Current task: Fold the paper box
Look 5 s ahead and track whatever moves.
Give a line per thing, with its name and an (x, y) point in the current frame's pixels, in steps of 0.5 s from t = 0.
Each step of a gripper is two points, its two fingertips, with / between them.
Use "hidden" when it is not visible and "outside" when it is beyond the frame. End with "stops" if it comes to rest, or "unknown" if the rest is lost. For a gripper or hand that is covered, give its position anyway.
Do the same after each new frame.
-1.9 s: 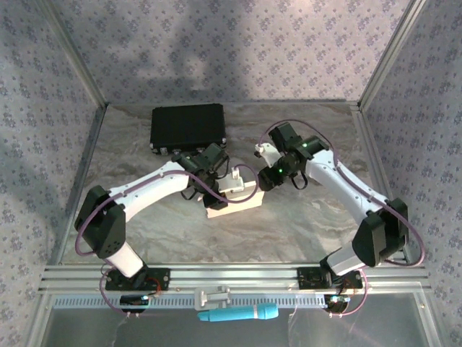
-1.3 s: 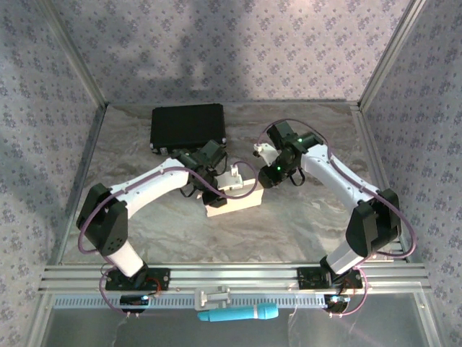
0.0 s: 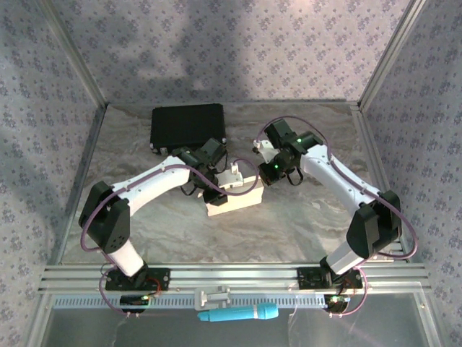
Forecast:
robot's left gripper: (222, 195)/(224, 201) (223, 194)/(225, 200) (224, 192)/(227, 199) (225, 192)/(227, 198) (226, 188)/(229, 195) (221, 182)/(227, 192) (218, 178)/(226, 190) (201, 174)/(209, 180) stops

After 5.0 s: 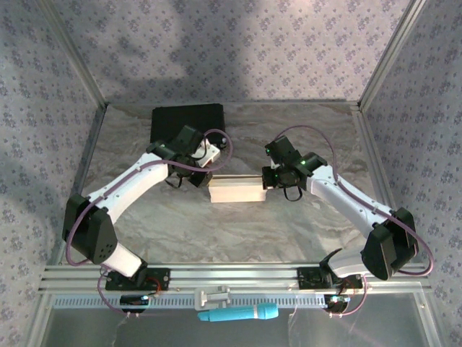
cream paper box: (238, 189) (238, 189) (238, 189) (238, 189) (240, 190) (241, 190) (241, 191) (242, 191) (243, 192) stops
robot's left gripper: (203, 176)/(207, 180) (206, 177)/(208, 178) (207, 178)/(207, 178) (209, 182)/(209, 182) (210, 182)/(210, 182) (212, 183)/(212, 183) (213, 185)/(213, 185) (214, 186)/(214, 186) (215, 187)/(215, 187) stops

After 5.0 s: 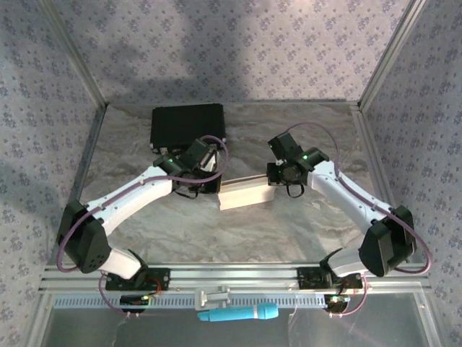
robot's left gripper: (217, 189)/(218, 189) (222, 189)/(223, 189) (223, 189)/(223, 189) (224, 190)/(224, 190) (225, 190)/(225, 191) (220, 200)/(227, 200) (211, 190)/(223, 181) (216, 196)/(223, 181) (220, 195)/(224, 177) (225, 194)/(226, 181) (224, 193)/(225, 183)
robot's right gripper: (273, 178)/(275, 178) (272, 172)/(283, 178) (280, 176)/(290, 191) (280, 176)/(286, 192) (282, 179)/(286, 190) stops

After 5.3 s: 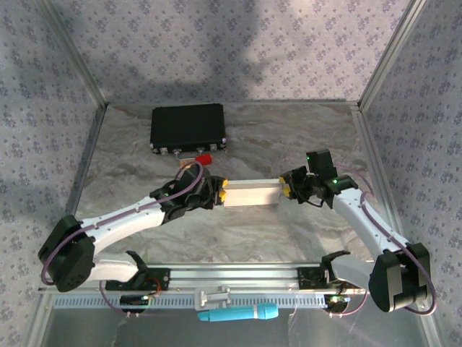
cream paper box: (250, 193) (250, 193) (250, 193) (250, 194) (250, 194) (250, 194) (249, 196) (240, 205) stops
robot's left gripper: (225, 192)/(225, 184) (224, 192)/(225, 187) (224, 192)/(224, 189) (223, 192)/(224, 189) (224, 193)/(224, 190) (224, 194)/(224, 190) (219, 195)/(221, 191) (203, 220)/(208, 215) (139, 180)/(165, 169) (124, 183)/(150, 180) (132, 171)/(156, 169)
robot's right gripper: (281, 181)/(284, 189) (281, 180)/(283, 189) (282, 178)/(287, 189) (279, 183)/(283, 193) (280, 189)/(283, 197) (280, 189)/(283, 196) (278, 199)/(283, 204) (281, 214)/(291, 221) (312, 174)/(340, 181) (314, 175)/(339, 181) (311, 167)/(336, 169)

